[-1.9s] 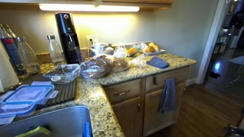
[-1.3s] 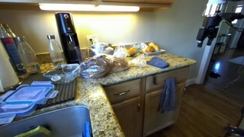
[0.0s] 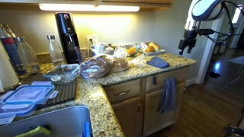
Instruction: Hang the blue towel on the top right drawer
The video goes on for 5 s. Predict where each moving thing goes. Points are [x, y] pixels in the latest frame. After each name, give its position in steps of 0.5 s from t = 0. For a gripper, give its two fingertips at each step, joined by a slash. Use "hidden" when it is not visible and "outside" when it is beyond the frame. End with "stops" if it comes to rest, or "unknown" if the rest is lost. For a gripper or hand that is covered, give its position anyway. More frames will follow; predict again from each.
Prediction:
gripper: [188, 53]/[181, 55] [178, 55]/[171, 55] [175, 54]/[169, 55] [172, 55]/[165, 55] [167, 57]/[161, 56] [163, 59]/[156, 59] [161, 60]/[155, 59] [160, 60]/[156, 60] [158, 60]/[157, 60] [158, 56]/[157, 56] [159, 53]/[158, 53]

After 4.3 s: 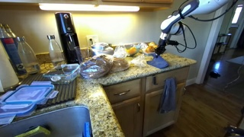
blue towel: [158, 62] [160, 61] [162, 63] [162, 63] [161, 64] [162, 65] [165, 71] [169, 79] [170, 85] [171, 93] [172, 98]
gripper: [158, 58]/[157, 58] [158, 53]/[158, 53] [160, 53]/[159, 53] [160, 54]/[159, 54] [157, 52]/[156, 52] [157, 50]/[156, 50] [160, 60]/[159, 60] [163, 67]/[162, 67] [163, 69]/[162, 69] [164, 77]/[163, 78] [166, 84]/[165, 84]

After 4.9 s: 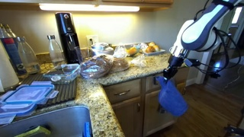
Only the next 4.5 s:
blue towel: [172, 97] [173, 101] [172, 101] [171, 100] [170, 100] [166, 99] [164, 101] [160, 102] [155, 100] [154, 99]
gripper: [166, 82]/[165, 83] [167, 87]/[166, 87] [167, 87]/[167, 87] [167, 88]/[166, 88] [166, 88]/[165, 88] [163, 87]/[162, 87] [161, 91]/[161, 91] [160, 92]/[159, 92] [162, 92]/[157, 92] [168, 88]/[161, 89]

